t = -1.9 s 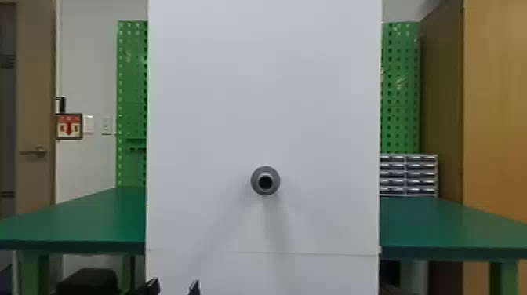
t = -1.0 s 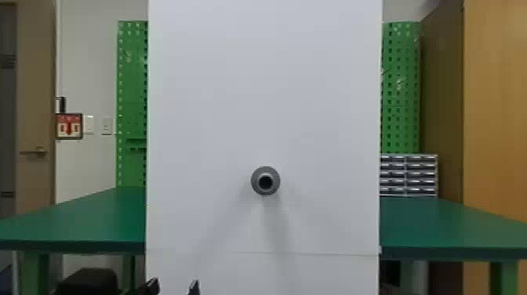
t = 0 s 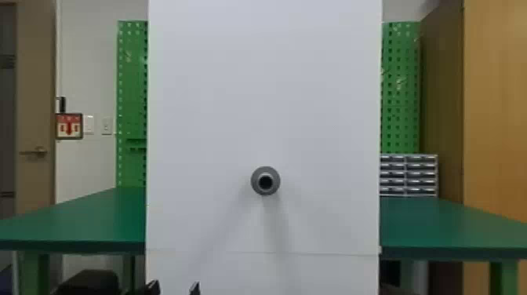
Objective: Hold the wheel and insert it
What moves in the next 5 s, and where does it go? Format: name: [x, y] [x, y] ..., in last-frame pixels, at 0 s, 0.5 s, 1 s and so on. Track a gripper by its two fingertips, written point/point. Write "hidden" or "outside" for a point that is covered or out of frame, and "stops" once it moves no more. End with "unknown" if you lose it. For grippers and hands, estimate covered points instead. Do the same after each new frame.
gray five-spoke wheel: hidden [361, 293] [371, 293] [381, 286] [379, 242] [383, 213] [382, 203] [379, 199] [376, 194] [360, 190] [334, 184]
robot's right gripper: outside outside outside [454, 271]/[461, 272] [449, 219]/[456, 218] [456, 184]/[463, 184] [451, 181]/[459, 181] [452, 180]/[460, 179] [448, 171]/[456, 171] [439, 173]/[446, 173] [405, 168]/[411, 167]

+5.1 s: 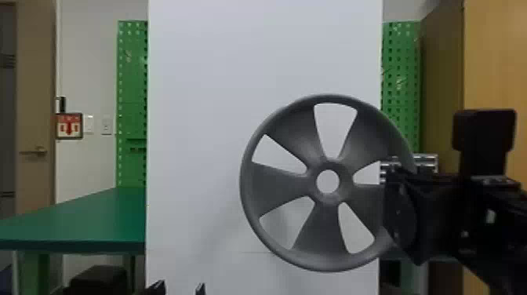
gray five-spoke wheel: [329, 183] [308, 190] [286, 194] [270, 193] [263, 188] [262, 187] [262, 187] [261, 188] [261, 186] stops
robot's left gripper: [179, 285]/[213, 287] [180, 286]/[214, 289] [181, 286]/[215, 289] [183, 286]/[217, 289] [184, 285]/[218, 289] [184, 285]/[219, 288] [184, 284]/[218, 288] [186, 286]/[221, 289] stops
robot's right gripper: [399, 167]/[405, 167] [378, 170]/[384, 169] [355, 170]/[361, 170] [340, 169]/[346, 168] [334, 165]/[339, 164] [334, 164]/[340, 163] [332, 164]/[338, 163] [329, 168]/[334, 168] stops

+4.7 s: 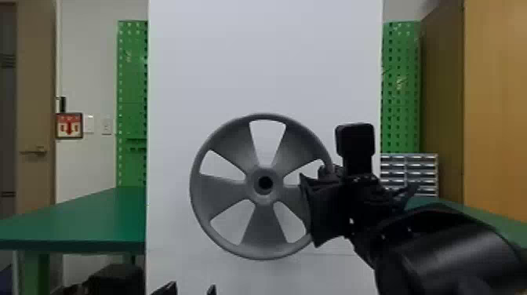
robot's left gripper: [190, 286]/[224, 290] [190, 286]/[224, 290] [192, 285]/[226, 289] [193, 285]/[227, 289] [195, 284]/[229, 288] [197, 284]/[230, 288] stops
robot's right gripper: [326, 167]/[331, 166] [327, 165]/[332, 164] [330, 165]/[335, 164] [325, 168]/[330, 168] [326, 167]/[331, 167] [326, 169]/[331, 169] [326, 173]/[331, 173] [330, 174]/[335, 173] [339, 171]/[343, 172] [339, 171]/[344, 171] [326, 175]/[358, 176]

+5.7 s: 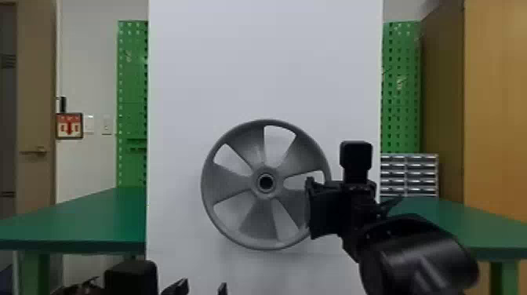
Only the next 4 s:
robot's left gripper: [201, 283]/[234, 288] [199, 285]/[232, 290] [192, 282]/[225, 286] [185, 279]/[219, 282] [181, 280]/[215, 283] [177, 282]/[211, 285] [173, 277]/[207, 280] [164, 272]/[199, 275] [149, 279]/[185, 281]
robot's right gripper: [316, 178]/[361, 179] [298, 179]/[345, 178] [299, 199]/[351, 198] [331, 256]/[388, 261] outside outside outside outside outside

